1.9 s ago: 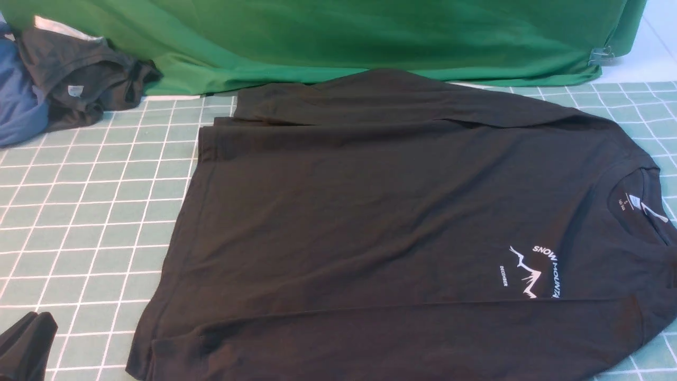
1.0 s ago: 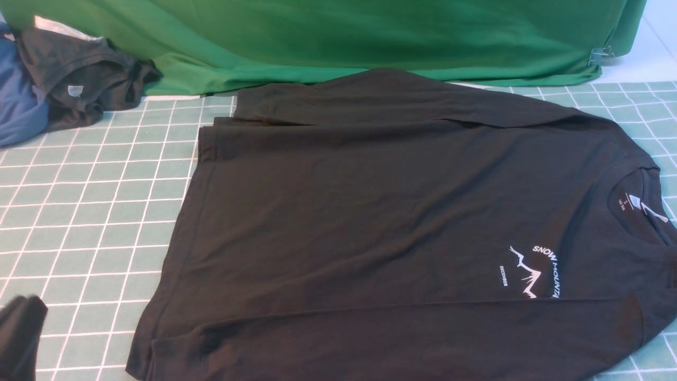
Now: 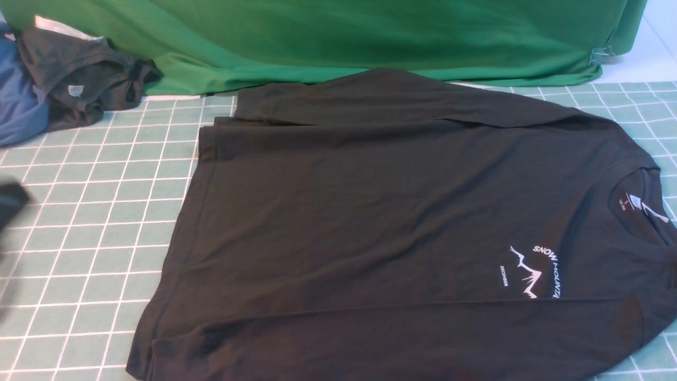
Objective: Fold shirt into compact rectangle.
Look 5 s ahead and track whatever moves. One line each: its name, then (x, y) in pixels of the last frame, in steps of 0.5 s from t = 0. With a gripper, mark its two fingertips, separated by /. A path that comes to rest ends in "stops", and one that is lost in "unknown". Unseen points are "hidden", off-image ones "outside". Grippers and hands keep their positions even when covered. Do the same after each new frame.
black long-sleeved shirt: (400, 235) (400, 235) (400, 235) (400, 235) (400, 235) (400, 234) (399, 230) (393, 224) stops
robot's left gripper: (19, 200)/(20, 200) (169, 350)/(169, 350) (154, 340)/(170, 341) (156, 347)/(195, 350) (166, 373)/(167, 373) (172, 304)/(172, 304) (185, 155)/(186, 155) (192, 109)/(192, 109) (193, 118)/(205, 120) (185, 98)/(218, 93) (226, 88)/(249, 82)
robot's right gripper: outside outside outside outside outside outside outside outside outside outside (676, 240)/outside

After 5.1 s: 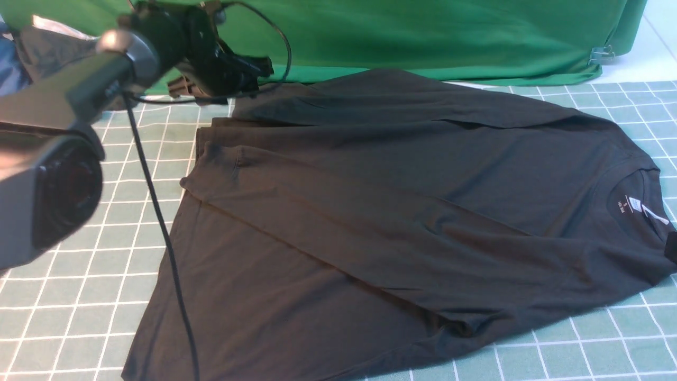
black long-sleeved shirt: (391, 222) (391, 222) (391, 222) (390, 225) (388, 231) (386, 235) (386, 236) (386, 236) (386, 236) (384, 238) (380, 242)
robot's left gripper: (230, 98)/(253, 93) (232, 118)/(254, 112) (243, 116)/(244, 115) (240, 68)/(241, 68) (210, 48)/(211, 48) (203, 162)/(204, 162) (200, 227)/(212, 227) (122, 321)/(165, 321) (128, 361)/(167, 357) (145, 370)/(146, 370) (111, 362)/(112, 362)
robot's right gripper: (675, 244)/outside (674, 248)/outside (673, 249)/outside outside outside outside outside outside outside (638, 235)/(643, 232) (500, 339)/(518, 302)

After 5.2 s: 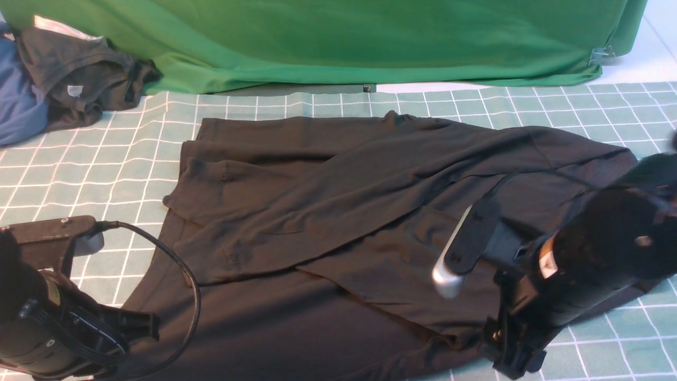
black long-sleeved shirt: (379, 243) (383, 245) (391, 243) (401, 224) (396, 200) (397, 192) (400, 196) (402, 198) (402, 198) (404, 197) (417, 192)
robot's left gripper: (104, 360)/(105, 360) (106, 355)/(107, 355) (97, 352)/(98, 352) (101, 204)/(102, 203) (170, 78)/(171, 78) (196, 107)/(197, 107) (182, 98)/(201, 96) (240, 69)/(242, 69) (292, 210)/(292, 210) (265, 233)/(266, 234) (267, 232)/(267, 232)
robot's right gripper: (488, 349)/(506, 304) (478, 356)/(488, 323) (522, 352)/(523, 348) (546, 255)/(548, 251) (527, 154)/(528, 151) (474, 147)/(475, 144) (458, 131)/(480, 104) (602, 94)/(605, 93) (652, 195)/outside (610, 226)/(638, 221) (655, 157)/(657, 156)

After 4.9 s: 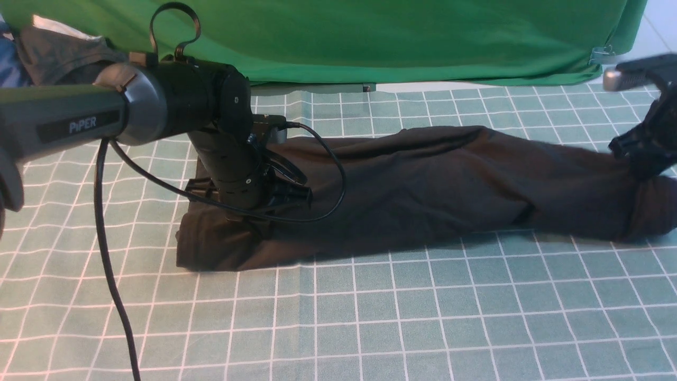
robot's left gripper: (267, 232)/(267, 232) (267, 231)/(268, 231) (275, 188)/(276, 188) (387, 137)/(387, 137) (423, 153)/(423, 153) (390, 129)/(391, 129) (324, 133)/(325, 133) (291, 169)/(292, 169) (271, 210)/(271, 210) (268, 198)/(269, 198) (255, 190)/(256, 190)
robot's right gripper: (639, 175)/(641, 174) (668, 159)/(672, 158) (675, 107)/outside (633, 83)/(635, 82) (621, 85)/(623, 85) (639, 80)/(641, 80) (663, 60)/(667, 60) (660, 132)/outside (630, 163)/(648, 164) (649, 132)/(650, 132) (642, 139)/(667, 138)

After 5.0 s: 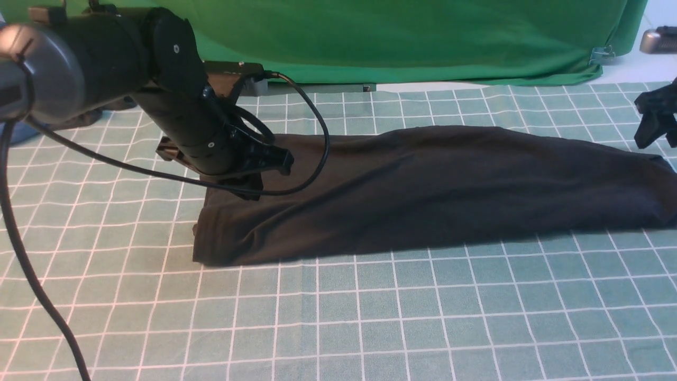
black long-sleeved shirt: (421, 193) (421, 193) (421, 193) (421, 193) (421, 193) (442, 186) (442, 187) (439, 189) (420, 196) (364, 223) (342, 232)
robot's left gripper: (254, 191)/(255, 191) (253, 193)/(254, 193) (252, 190)/(253, 190) (252, 188)/(253, 188) (252, 188)/(252, 188) (251, 188)/(252, 188) (211, 203)/(213, 203) (216, 229)/(268, 227) (237, 240)/(241, 240) (139, 249)/(144, 251) (100, 251)/(107, 251)
robot's right gripper: (640, 141)/(667, 140) (643, 166)/(645, 166) (673, 134)/(675, 133) (638, 156)/(667, 155) (638, 169)/(642, 169) (667, 152)/(673, 151) outside (670, 42)/outside outside outside (666, 119)/outside

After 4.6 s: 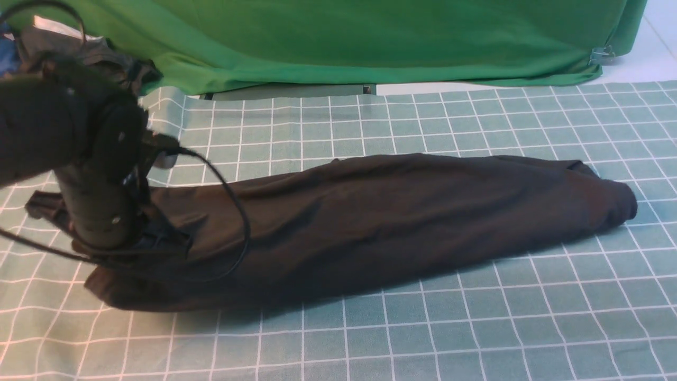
black long-sleeved shirt: (351, 230) (339, 232) (330, 234) (333, 232) (347, 226) (347, 226) (346, 226) (347, 225) (358, 220) (358, 218) (341, 221)
robot's left gripper: (121, 261)/(126, 263) (70, 252)/(88, 252) (86, 252)/(125, 247) (161, 279)/(161, 279) (163, 283)/(163, 283) (156, 296)/(157, 296) (156, 297)/(156, 297) (144, 296)/(145, 296) (80, 268)/(81, 268) (80, 269)/(81, 269) (63, 253)/(64, 253)
robot's right gripper: outside (639, 131)/outside (557, 187)/(591, 180) (556, 207)/(569, 205) (584, 166)/(587, 165) (585, 164)/(633, 155) (576, 195)/(622, 188) (604, 179)/(609, 178) (648, 88)/(654, 87) (392, 97)/(398, 96) (306, 133)/(312, 132)

